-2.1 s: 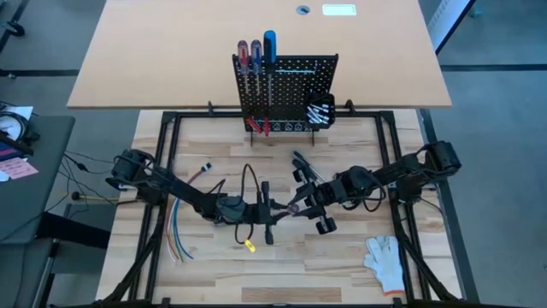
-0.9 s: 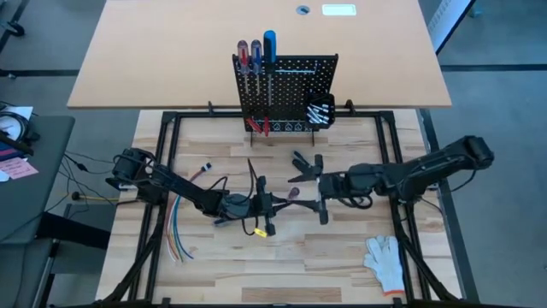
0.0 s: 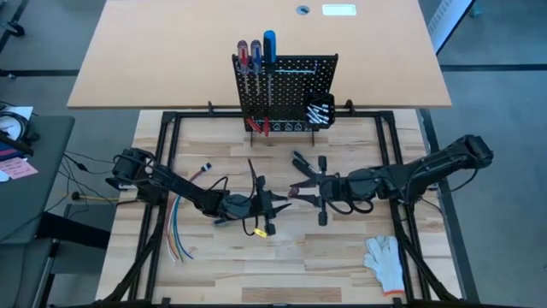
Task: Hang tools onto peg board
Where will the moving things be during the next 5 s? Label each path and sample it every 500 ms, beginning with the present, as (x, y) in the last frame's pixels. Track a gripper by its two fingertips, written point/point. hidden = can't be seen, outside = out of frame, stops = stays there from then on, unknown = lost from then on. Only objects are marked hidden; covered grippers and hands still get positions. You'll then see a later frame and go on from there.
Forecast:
small red-handled screwdriver: (291, 196) (294, 194) (298, 189) (300, 160) (292, 98) (288, 81) (284, 65) (282, 64) (281, 68) stops
robot's left gripper: (290, 198)/(291, 203) (291, 200)/(291, 200) (291, 199)/(291, 199) (294, 176)/(294, 176) (289, 108)/(289, 108) (280, 83)/(280, 83) (282, 86)/(282, 86) (281, 89)/(281, 89) (279, 90)/(280, 91) (278, 95)/(285, 101) (279, 109)/(285, 116)
robot's right gripper: (291, 193)/(291, 187) (293, 190)/(294, 184) (310, 183)/(314, 162) (326, 205)/(331, 187) (318, 210)/(324, 193) stops

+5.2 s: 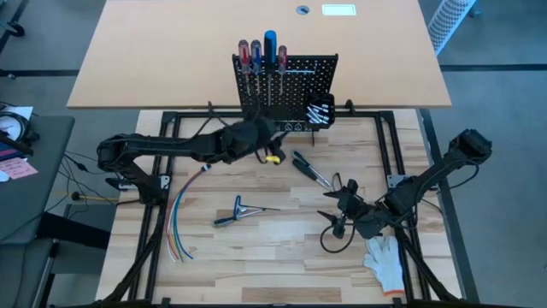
safety glasses: (341, 190) (341, 190) (341, 190) (341, 190) (341, 190) (341, 190) (339, 190) (332, 191) (314, 203) (307, 207) (302, 210)
robot's left gripper: (282, 121)/(287, 129) (273, 156)/(277, 163) (254, 188)/(258, 194) (248, 186)/(253, 193) stops
robot's right gripper: (318, 212)/(324, 195) (319, 214)/(324, 197) (314, 210)/(320, 193) (306, 198)/(312, 184) (346, 198)/(353, 184) (352, 211)/(358, 197) (347, 206)/(349, 202) (331, 207)/(331, 207) (320, 221)/(320, 221) (312, 225)/(312, 219) (318, 228)/(318, 217)

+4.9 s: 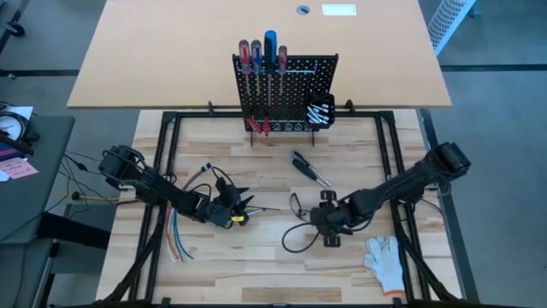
safety glasses: (302, 210) (303, 203) (300, 172) (299, 120) (304, 95) (306, 91) (308, 91) (311, 92) stops
robot's right gripper: (318, 228)/(317, 216) (317, 224)/(317, 222) (302, 193)/(302, 192) (303, 134)/(303, 134) (312, 114)/(312, 113) (315, 115)/(315, 114) (324, 115)/(324, 114) (324, 117)/(324, 116) (326, 115)/(326, 114) (327, 116)/(327, 115) (330, 122)/(331, 114)

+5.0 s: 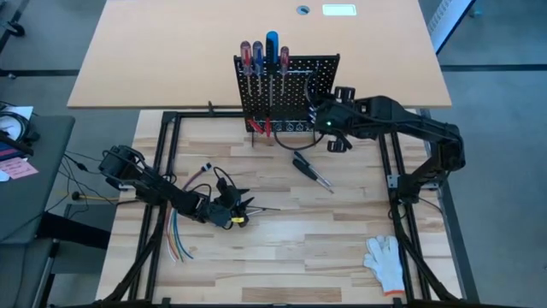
robot's left gripper: (250, 190)/(254, 197) (250, 190)/(254, 197) (250, 191)/(254, 197) (251, 192)/(255, 199) (241, 206)/(242, 214) (243, 201)/(245, 209) (239, 192)/(241, 200) (241, 197)/(242, 199) (256, 195)/(256, 198) (267, 201)/(268, 202) (291, 201)/(292, 204)
robot's right gripper: (330, 122)/(331, 114) (333, 129)/(335, 116) (337, 148)/(338, 136) (323, 199)/(324, 187) (291, 228)/(290, 218) (291, 231)/(290, 220) (291, 231)/(290, 220) (292, 231)/(291, 220) (287, 232)/(285, 221) (281, 228)/(281, 217) (303, 219)/(303, 209)

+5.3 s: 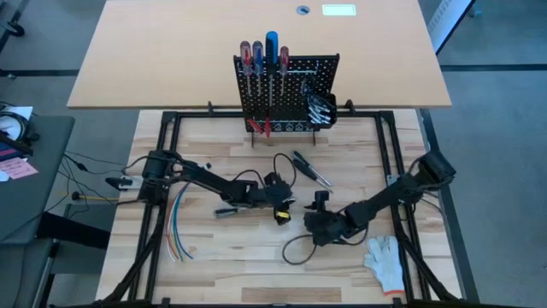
silver bolt: (291, 199) (294, 198) hidden hidden (304, 168) (315, 115) hidden (318, 110) stops
robot's left gripper: (292, 193)/(294, 200) (260, 197)/(264, 206) (263, 205)/(266, 214) stops
robot's right gripper: (304, 217)/(305, 207) (298, 208)/(300, 196) (293, 202)/(294, 191) (292, 199)/(292, 197) (308, 161)/(310, 158) (317, 120)/(319, 117) (315, 115)/(318, 112) (316, 117)/(326, 105) (318, 178)/(322, 163) (301, 191)/(305, 179) (297, 179)/(303, 168)

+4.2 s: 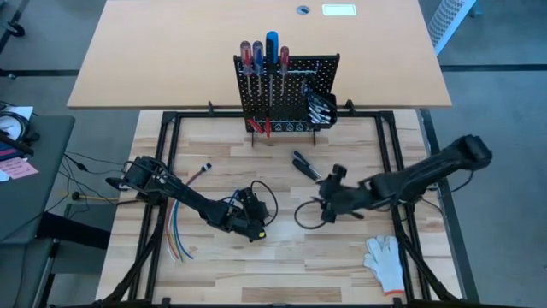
black-handled screwdriver: (311, 175) (311, 175) (308, 177) (295, 188) (294, 200) (294, 206) (294, 208) (295, 209) (294, 209) (293, 208) (285, 182)
robot's left gripper: (264, 206)/(266, 214) (263, 206)/(266, 214) (263, 205)/(266, 214) (263, 205)/(265, 214) (283, 209)/(286, 219) (301, 207)/(302, 219) (302, 214)/(303, 219) (292, 215)/(292, 216) (291, 211)/(291, 212) (290, 209)/(290, 211) (264, 201)/(269, 212)
robot's right gripper: (312, 196)/(316, 183) (296, 179)/(302, 167) (295, 182)/(300, 173) (283, 185)/(285, 179) (289, 200)/(289, 191) (292, 212)/(291, 203) (290, 214)/(289, 205) (289, 219)/(288, 196) (295, 216)/(295, 197) (294, 209)/(294, 202) (283, 182)/(286, 176)

